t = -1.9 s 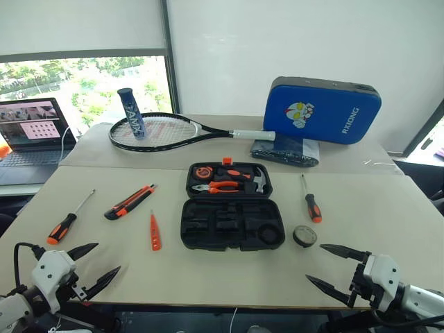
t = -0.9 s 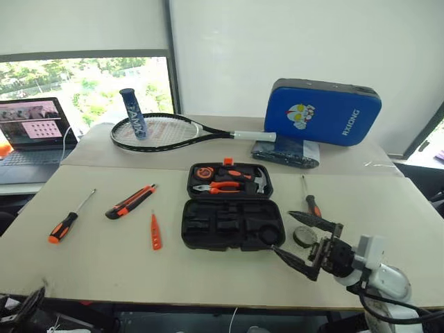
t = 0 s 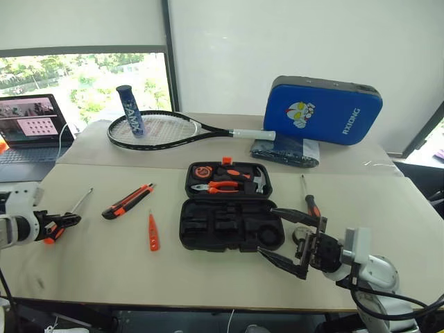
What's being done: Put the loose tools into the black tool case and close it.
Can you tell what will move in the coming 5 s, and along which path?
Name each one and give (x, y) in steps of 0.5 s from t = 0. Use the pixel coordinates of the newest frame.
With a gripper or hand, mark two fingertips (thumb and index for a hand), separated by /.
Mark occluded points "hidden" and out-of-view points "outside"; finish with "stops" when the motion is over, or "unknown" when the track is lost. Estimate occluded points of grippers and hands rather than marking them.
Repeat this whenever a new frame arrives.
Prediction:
black and orange screwdriver: (65, 220) (88, 188) (205, 189) (219, 202) (219, 200) (218, 198) (221, 197) (222, 198) (222, 199) (221, 200) (218, 199)
black and orange screwdriver: (311, 203) (316, 204) (321, 206) (313, 203) (315, 203) (316, 203) (318, 204) (319, 204) (318, 206) (316, 205) (312, 203)
orange voltage tester pen: (153, 232) (158, 229) (162, 227) (156, 229) (159, 228) (159, 228) (161, 228) (161, 228) (163, 228) (162, 229) (159, 230)
orange and black utility knife: (128, 201) (134, 198) (139, 196) (132, 198) (135, 197) (135, 198) (137, 197) (139, 197) (140, 198) (139, 200) (135, 201)
left gripper: (75, 214)/(81, 219) (93, 184)/(97, 188) (201, 185)/(206, 192) (215, 199)/(219, 204) (213, 201)/(215, 207) (212, 187)/(218, 201) (211, 190)/(214, 197) (217, 194)/(219, 198) (223, 196)/(225, 200) (206, 199)/(207, 210) (161, 204)/(163, 230)
right gripper: (271, 210)/(257, 248) (285, 212)/(270, 248) (314, 212)/(293, 241) (312, 211)/(287, 238) (310, 213)/(285, 241) (306, 219)/(282, 247) (304, 221)/(280, 248) (304, 221)/(280, 248) (305, 220)/(281, 247) (324, 224)/(299, 246) (369, 236)/(338, 248)

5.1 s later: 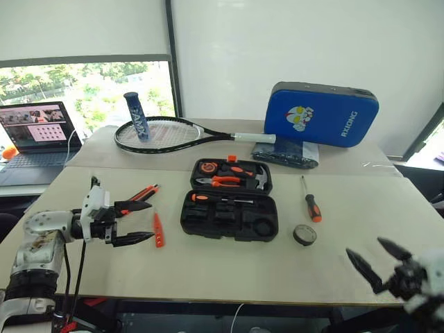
black and orange screwdriver: (311, 203) (314, 202) (321, 201) (261, 188) (248, 203) (246, 204) (243, 205) (241, 206) (238, 206) (242, 206) (243, 207)
orange voltage tester pen: (158, 230) (157, 230) (155, 231) (152, 232) (155, 231) (154, 232) (153, 232) (152, 233) (150, 234) (154, 232) (156, 230)
orange and black utility knife: (134, 201) (132, 199) (131, 200) (127, 201) (130, 200) (129, 200) (129, 200) (127, 202) (125, 203) (129, 202) (132, 201)
left gripper: (152, 205)/(155, 234) (157, 210)/(163, 239) (159, 211)/(166, 241) (157, 211)/(165, 240) (156, 213)/(165, 241) (156, 213)/(165, 242) (155, 214)/(165, 242) (153, 215)/(163, 243) (136, 222)/(150, 247) (71, 245)/(96, 258) (107, 232)/(132, 240)
right gripper: (377, 238)/(346, 248) (309, 191)/(302, 195) (316, 198)/(314, 204) (261, 183)/(260, 190) (244, 198)/(246, 205) (244, 194)/(243, 202) (244, 190)/(241, 200) (238, 199)/(235, 205) (239, 201)/(236, 209) (277, 205)/(272, 232) (291, 212)/(285, 248)

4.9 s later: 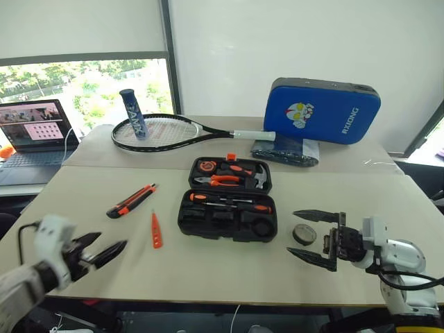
black and orange screwdriver: (243, 207) (244, 208) (245, 208) (248, 208) stops
orange voltage tester pen: (156, 230) (157, 231) (157, 231) (185, 217) (214, 204) (220, 204) (219, 207) stops
black tape roll: (305, 234) (305, 236) (305, 236) (309, 238) stops
left gripper: (101, 233)/(128, 241) (131, 229)/(151, 235) (154, 228)/(164, 230) (178, 214)/(185, 220) (202, 200)/(206, 210) (210, 200)/(213, 210) (212, 203)/(214, 211) (211, 203)/(211, 211) (210, 200)/(213, 207) stops
right gripper: (293, 213)/(287, 248) (284, 210)/(279, 248) (277, 208)/(274, 248) (287, 210)/(280, 248) (297, 211)/(287, 247) (299, 213)/(286, 247) (299, 214)/(284, 248) (297, 215)/(283, 249) stops

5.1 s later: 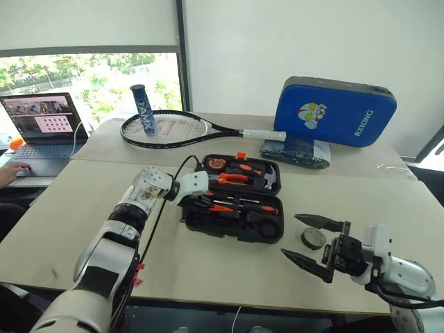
orange and black utility knife: (139, 196) (139, 197) (138, 198) (136, 198) (135, 198) (187, 201) (212, 215) (217, 219) (219, 221) stops
left gripper: (212, 203)/(214, 207) (166, 207)/(176, 214) (111, 213)/(131, 223) (96, 200)/(116, 213) (126, 196)/(139, 205) (183, 196)/(188, 211) (202, 208)/(206, 224) (207, 212)/(211, 226) (212, 204)/(213, 219) (217, 191)/(214, 207) (216, 203)/(214, 214)
right gripper: (294, 216)/(281, 249) (290, 214)/(277, 248) (285, 211)/(272, 246) (281, 210)/(268, 245) (284, 211)/(270, 245) (289, 217)/(275, 249) (294, 223)/(279, 257) stops
human hand: (12, 164)/(28, 165) (12, 165)/(28, 165) (12, 165)/(29, 165) (9, 162)/(25, 161) (6, 154)/(20, 153) (6, 160)/(18, 159) (8, 163)/(20, 163) outside outside outside outside

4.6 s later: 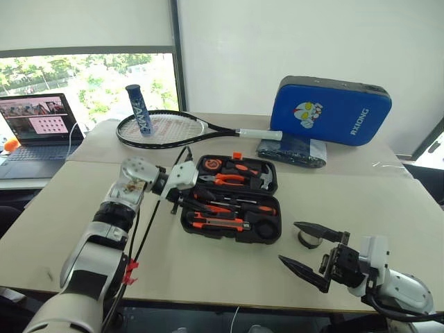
black tape roll: (310, 237) (310, 238) (311, 239) (311, 239) (310, 239) (309, 238) (311, 238) (312, 239) (300, 232) (280, 228) (268, 227)
left gripper: (215, 197)/(211, 211) (217, 205)/(215, 215) (218, 213)/(218, 219) (214, 218)/(216, 224) (189, 217)/(191, 231) (164, 217)/(166, 239) (157, 219)/(160, 251) (171, 222)/(172, 257) (176, 223)/(177, 259) stops
right gripper: (293, 223)/(278, 255) (292, 223)/(277, 255) (291, 223)/(276, 255) (295, 226)/(280, 257) (323, 241)/(305, 271) (350, 256)/(330, 285) (344, 258)/(328, 280) (318, 245)/(310, 257) (297, 233)/(294, 240) (278, 229)/(274, 238) (268, 221)/(264, 237)

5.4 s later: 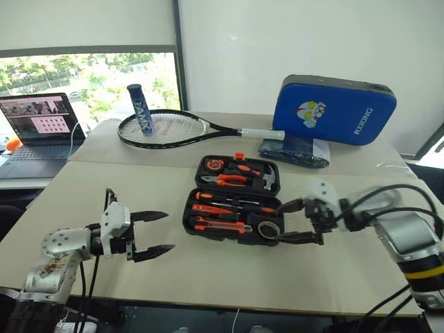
black tool case: (234, 202) (232, 201) (230, 203) (228, 223) (227, 230) (228, 230) (229, 229) (230, 226) (231, 218) (230, 228) (228, 243)
black and orange screwdriver: (223, 198) (220, 198) (217, 200) (214, 219) (213, 225) (214, 226) (215, 226) (216, 224) (216, 223) (214, 230) (212, 237)
black and orange screwdriver: (250, 209) (248, 207) (245, 210) (245, 230) (243, 237) (245, 237) (247, 237) (247, 236) (247, 234) (244, 241) (242, 248)
orange voltage tester pen: (212, 209) (210, 209) (207, 212) (203, 233) (203, 241) (203, 240) (204, 240) (205, 239) (205, 238) (202, 245) (200, 253)
orange and black utility knife: (220, 225) (218, 225) (215, 227) (212, 251) (212, 260) (212, 260) (214, 261) (215, 259) (215, 257) (212, 266) (210, 275)
black tape roll: (268, 230) (266, 229) (265, 231) (266, 255) (267, 264) (268, 264) (269, 264) (270, 263) (271, 261) (269, 270) (269, 279)
left gripper: (169, 214)/(176, 246) (178, 191)/(180, 193) (181, 208)/(181, 214) (174, 229)/(173, 235) (164, 234)/(165, 236) (168, 200)/(175, 206) (191, 199)/(192, 204) (190, 196)/(190, 201) (186, 192)/(186, 196) (179, 202)/(180, 206) (171, 215)/(175, 219)
right gripper: (275, 211)/(273, 238) (287, 198)/(287, 200) (278, 212)/(279, 216) (280, 230)/(280, 235) (294, 237)/(291, 241) (290, 208)/(281, 217) (270, 203)/(269, 208) (274, 202)/(272, 206) (280, 199)/(280, 204) (283, 209)/(279, 222) (289, 221)/(278, 243)

